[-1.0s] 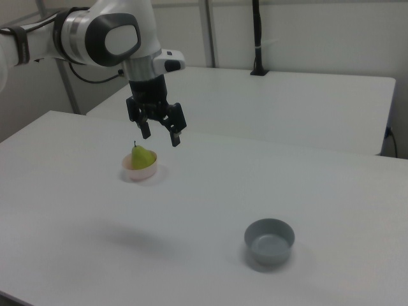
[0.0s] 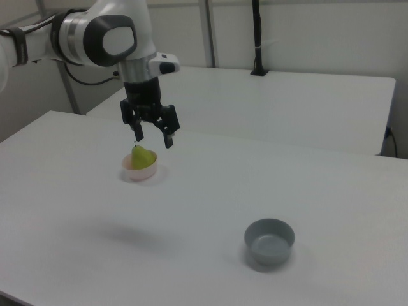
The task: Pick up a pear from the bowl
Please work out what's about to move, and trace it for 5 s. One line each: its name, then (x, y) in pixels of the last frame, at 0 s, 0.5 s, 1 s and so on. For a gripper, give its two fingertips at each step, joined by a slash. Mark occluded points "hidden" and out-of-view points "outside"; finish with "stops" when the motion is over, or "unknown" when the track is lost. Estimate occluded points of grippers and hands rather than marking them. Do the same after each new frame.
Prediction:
green pear: (143, 159) (143, 159) (143, 159) (143, 159) (143, 159) (143, 159) (143, 144) (148, 141) (162, 157) (175, 174) (182, 184)
gripper: (170, 147)/(143, 141) (152, 136)/(130, 130) (143, 139)/(123, 134) (145, 152)/(127, 146) (150, 162)/(131, 157) (149, 163)/(135, 161) (149, 161)/(136, 158) (151, 130)/(137, 127) (176, 142)/(161, 139) (190, 173)/(173, 170) (191, 191)/(175, 188)

